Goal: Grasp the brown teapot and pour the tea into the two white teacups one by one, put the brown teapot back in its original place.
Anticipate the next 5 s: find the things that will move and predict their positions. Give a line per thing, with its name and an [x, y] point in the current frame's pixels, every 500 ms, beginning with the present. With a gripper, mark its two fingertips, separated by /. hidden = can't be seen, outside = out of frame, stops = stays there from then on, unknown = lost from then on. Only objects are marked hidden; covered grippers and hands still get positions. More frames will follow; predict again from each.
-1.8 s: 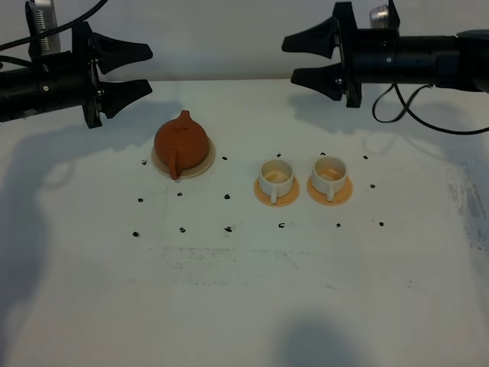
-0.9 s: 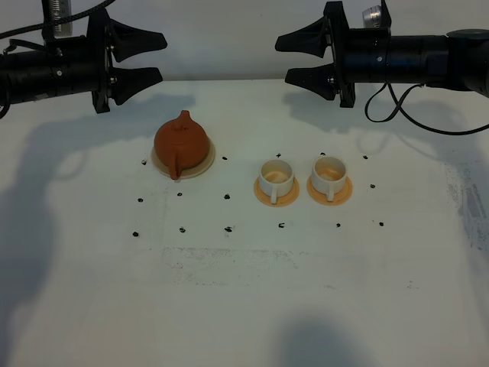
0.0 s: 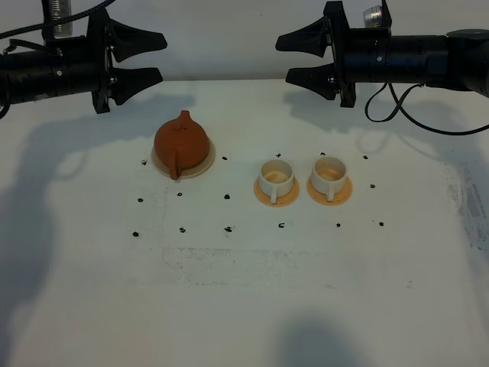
left gripper: [167, 44]/[162, 79] [167, 45]/[162, 79] [169, 56]/[165, 90] [170, 57]/[166, 91] [170, 57]/[166, 90] [165, 65]/[154, 82] [129, 67]/[109, 76] [105, 70]/[82, 75] [94, 77]/[83, 67] [86, 88]/[98, 72] [75, 86]/[91, 71]
right gripper: [276, 47]/[286, 80] [276, 48]/[287, 80] [277, 51]/[289, 83] [278, 54]/[290, 84] [278, 54]/[291, 83] [283, 60]/[302, 76] outside outside outside outside outside

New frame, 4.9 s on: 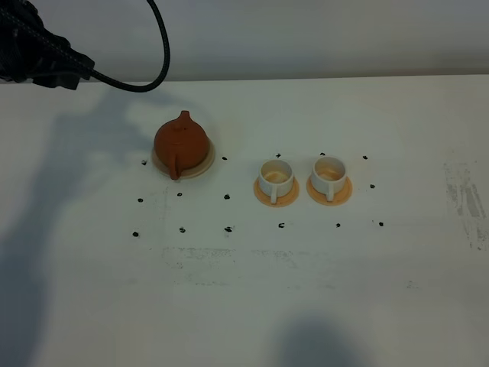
left gripper: [76, 84]/[92, 70] [74, 93]/[90, 79] [74, 100]/[90, 86] [79, 102]/[93, 86] [74, 122]/[90, 108] [103, 137]/[118, 118] [123, 144]/[140, 128] [138, 150]/[158, 141] [151, 156]/[173, 151] [154, 160]/[177, 156] [158, 164]/[180, 161]

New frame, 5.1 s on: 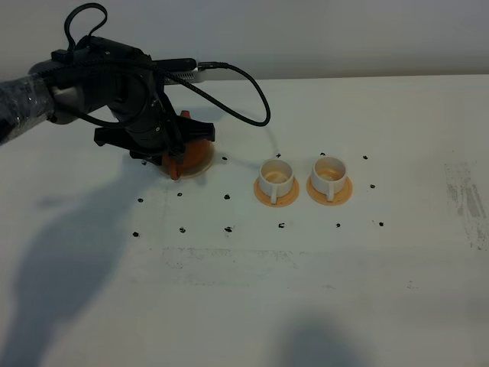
left gripper: [158, 164]/[181, 161] [162, 164]/[185, 161] [164, 166]/[182, 164] [166, 168]/[177, 167] [166, 169]/[174, 168] [166, 169]/[174, 168] [165, 169]/[174, 169] [164, 168]/[173, 169] [164, 166]/[173, 168] [168, 160]/[176, 161] [164, 162]/[176, 163]

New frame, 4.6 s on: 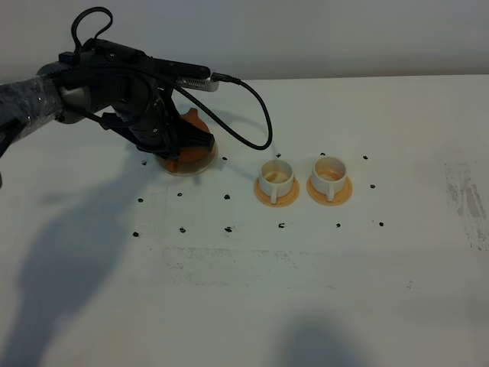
brown teapot: [185, 140] [186, 141] [186, 141] [186, 141] [186, 141] [186, 141] [186, 140] [187, 139] [188, 139] [189, 137] [193, 130]
left gripper: [168, 159]/[176, 161] [163, 162]/[176, 164] [158, 165]/[176, 167] [153, 164]/[173, 166] [154, 163]/[173, 164] [154, 163]/[173, 166] [162, 165]/[172, 167] [165, 163]/[173, 165] [167, 163]/[174, 165] [168, 159]/[176, 162] [170, 152]/[178, 155]

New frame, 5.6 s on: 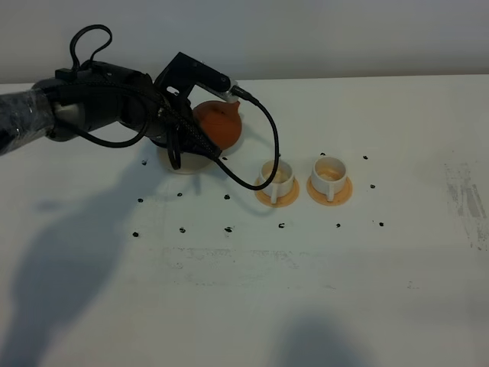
brown teapot: [215, 126] [214, 109] [200, 117] [207, 121] [216, 130] [224, 139] [232, 138] [240, 125] [246, 132] [239, 141] [233, 148]
left gripper: [185, 141]/[192, 146] [184, 125]/[191, 130] [171, 132]/[177, 137] [176, 130]/[182, 136] [184, 136]/[189, 142] [191, 141]/[195, 148] [199, 138]/[203, 145] [207, 128]/[211, 135] [211, 133]/[214, 140] [204, 139]/[207, 147] [198, 144]/[200, 152]

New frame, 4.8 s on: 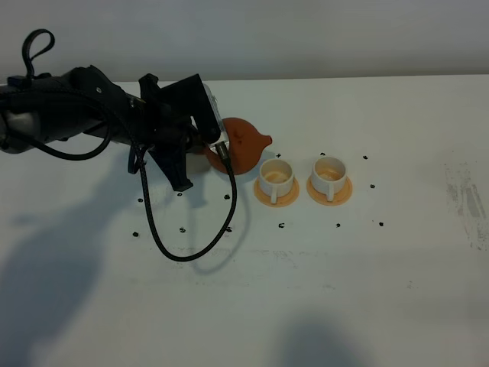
left gripper: [199, 143]/[201, 151] [197, 146]/[198, 154] [198, 144]/[198, 152] [201, 139]/[201, 146] [202, 137]/[202, 144] [204, 132]/[203, 140] [202, 130]/[201, 138] [202, 127]/[200, 135] [201, 124]/[200, 132] [204, 124]/[202, 132] [206, 125]/[204, 132]

